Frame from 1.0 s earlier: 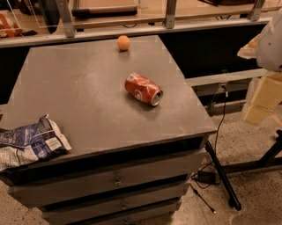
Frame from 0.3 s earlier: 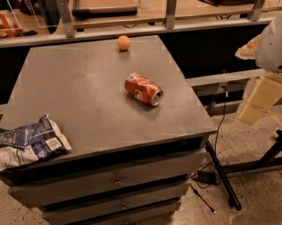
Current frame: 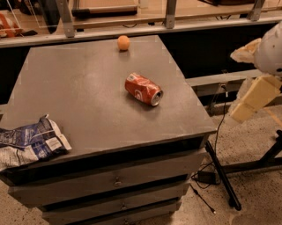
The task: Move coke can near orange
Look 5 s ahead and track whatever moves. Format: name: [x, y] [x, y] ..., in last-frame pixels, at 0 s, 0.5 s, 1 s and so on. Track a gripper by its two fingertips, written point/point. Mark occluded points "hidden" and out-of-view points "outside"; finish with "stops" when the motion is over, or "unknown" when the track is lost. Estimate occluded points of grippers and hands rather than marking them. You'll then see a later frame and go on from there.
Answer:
robot gripper with yellow fingers: [228, 122]/[231, 56] [202, 123]/[216, 66] [185, 115]/[205, 62] [181, 116]/[204, 64] [171, 117]/[200, 67] [160, 116]/[192, 69] [149, 117]/[182, 73] [144, 116]/[175, 74] [141, 116]/[174, 77] [140, 110]/[169, 79] [141, 99]/[158, 82]

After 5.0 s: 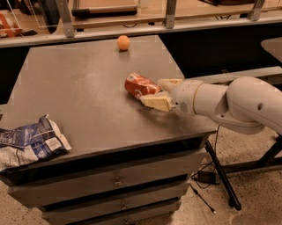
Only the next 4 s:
red coke can: [144, 89] [146, 83] [152, 74] [154, 56] [148, 44] [152, 47] [160, 49] [169, 47] [171, 45]
robot gripper with yellow fingers: [141, 99]/[158, 82] [145, 92]/[159, 77] [151, 82]/[165, 68] [151, 65]/[167, 52] [144, 52]/[159, 40] [149, 53]/[162, 43] [158, 54]/[170, 45] [165, 55]/[178, 45] [167, 54]/[182, 45]

